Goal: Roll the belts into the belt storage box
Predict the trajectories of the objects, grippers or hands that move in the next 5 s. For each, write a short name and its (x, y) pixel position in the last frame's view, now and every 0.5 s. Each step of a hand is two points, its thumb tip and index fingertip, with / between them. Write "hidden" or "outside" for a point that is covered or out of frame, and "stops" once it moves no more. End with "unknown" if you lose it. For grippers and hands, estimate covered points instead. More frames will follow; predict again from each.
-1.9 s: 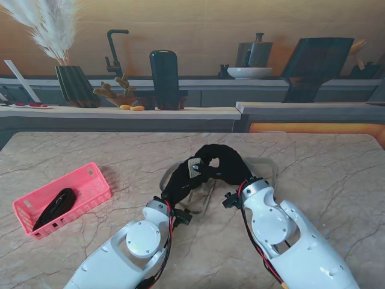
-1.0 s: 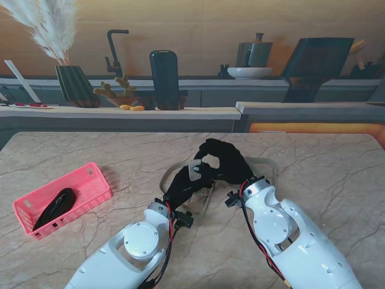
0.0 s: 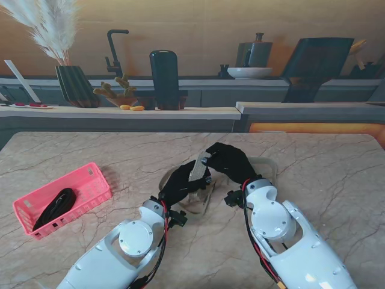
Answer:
left hand: (209, 179)/(203, 162) (204, 172)/(194, 162) (201, 173)/(192, 163) (199, 173)/(190, 164) (196, 170)/(189, 165) (196, 167)/(195, 169) (197, 166)/(198, 169) (200, 166)/(196, 166) (196, 164)/(194, 158) (194, 164)/(193, 159) (194, 171)/(195, 166)
right hand: (203, 160)/(207, 151) (204, 158)/(208, 148) (204, 158)/(208, 149) (205, 159)/(207, 148) (207, 163)/(204, 147) (205, 166)/(198, 148) (204, 166)/(197, 153) (204, 164)/(197, 155) (205, 161)/(202, 153) (205, 166)/(203, 158) (205, 169)/(203, 161)

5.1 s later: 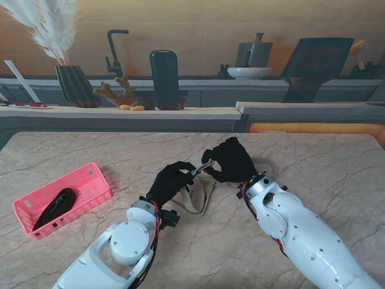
left hand: (194, 173)/(196, 168) (196, 179)/(201, 167) (197, 183)/(203, 165) (197, 184)/(203, 161) (200, 177)/(202, 156) (202, 176)/(203, 155) (205, 175)/(205, 157) (205, 174)/(206, 158) (204, 174)/(202, 160) (202, 173)/(200, 160) (199, 172)/(198, 160)
right hand: (205, 169)/(203, 161) (208, 167)/(206, 159) (208, 166)/(205, 158) (206, 167)/(203, 158) (205, 172)/(202, 155) (205, 178)/(200, 157) (206, 180)/(202, 159) (204, 182)/(202, 161) (204, 183)/(203, 163) (206, 180)/(204, 164) (207, 177)/(205, 165)

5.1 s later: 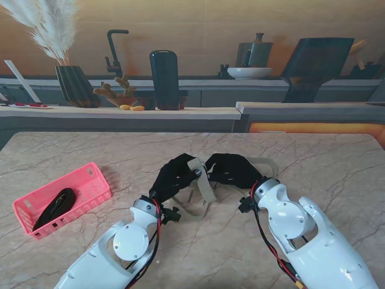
beige woven belt: (196, 185) (195, 184) (195, 184) (197, 181) (201, 174) (202, 171) (200, 175) (198, 178) (198, 177) (196, 176) (194, 177)
left hand: (199, 172)/(198, 160) (198, 171)/(196, 158) (197, 170)/(195, 157) (201, 171)/(198, 152) (213, 185)/(205, 165) (217, 183)/(209, 170) (207, 181)/(205, 166) (199, 180)/(199, 157) (197, 180)/(191, 142) (196, 178)/(187, 140) (197, 179)/(190, 138)
right hand: (208, 176)/(205, 165) (201, 183)/(204, 163) (198, 182)/(202, 164) (202, 175)/(207, 158) (204, 161)/(212, 143) (204, 156)/(212, 139) (203, 165)/(212, 148) (203, 170)/(211, 157) (202, 167)/(210, 158) (200, 161)/(207, 157) (197, 161)/(203, 159)

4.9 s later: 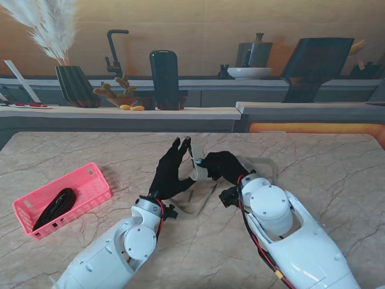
beige woven belt: (194, 176) (194, 179) (193, 181) (193, 182) (194, 184) (192, 182) (193, 184) (193, 185) (193, 187) (192, 187) (193, 182)
left hand: (196, 179)/(189, 138) (200, 181)/(195, 139) (202, 182)/(198, 143) (202, 182)/(198, 153) (202, 182)/(198, 162) (204, 172)/(202, 164) (208, 175)/(206, 167) (207, 179)/(205, 168) (206, 182)/(203, 169) (206, 184)/(202, 170) (208, 184)/(197, 167)
right hand: (197, 161)/(203, 159) (195, 162)/(201, 161) (194, 163)/(200, 164) (196, 164)/(202, 167) (199, 166)/(205, 169) (208, 173)/(206, 157) (201, 182)/(195, 155) (198, 182)/(192, 159) (194, 181)/(189, 163) (192, 180)/(190, 164) (192, 169)/(191, 152)

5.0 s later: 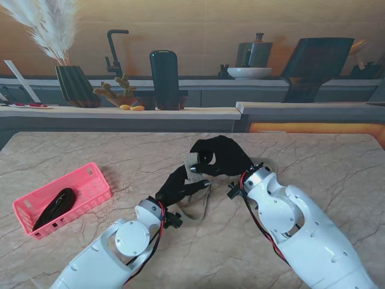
beige woven belt: (193, 182) (198, 174) (197, 172) (194, 173) (192, 174) (190, 177) (189, 180) (188, 181) (186, 182) stops
left hand: (208, 184)/(197, 167) (212, 186)/(210, 174) (207, 186)/(209, 169) (196, 185)/(199, 156) (189, 183)/(192, 145) (197, 180)/(191, 141) (204, 179)/(195, 139) (205, 176)/(202, 151) (203, 173)/(203, 157) (201, 170)/(200, 160) (202, 173)/(200, 165)
right hand: (192, 169)/(191, 152) (198, 153)/(198, 136) (199, 150)/(202, 133) (197, 155)/(204, 140) (195, 158)/(205, 146) (193, 158)/(201, 152) (189, 161)/(196, 160) (193, 165)/(196, 165) (199, 168)/(201, 166) (208, 170)/(209, 165) (207, 176)/(207, 160)

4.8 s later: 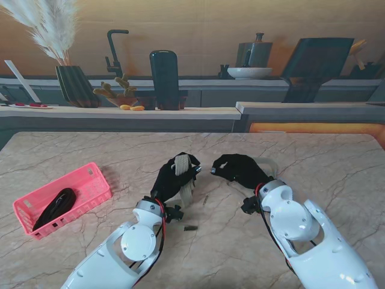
beige woven belt: (183, 182) (186, 183) (180, 185) (180, 184) (180, 184) (179, 183) (180, 182) (181, 180) (182, 178) (187, 171) (186, 170)
left hand: (199, 169)/(199, 162) (206, 178)/(203, 168) (203, 181)/(199, 166) (204, 181)/(199, 166) (205, 181)/(199, 167) (206, 181)/(198, 166) (206, 181)/(197, 163) (206, 181)/(196, 161) (205, 181)/(196, 159) stops
right hand: (212, 171)/(214, 164) (200, 183)/(199, 155) (192, 178)/(191, 158) (192, 176)/(191, 158) (192, 174)/(191, 158) (193, 172)/(191, 158) (193, 171)/(192, 156) (194, 171)/(192, 155) (196, 167)/(194, 151) (205, 152)/(203, 139) (204, 150)/(203, 139)

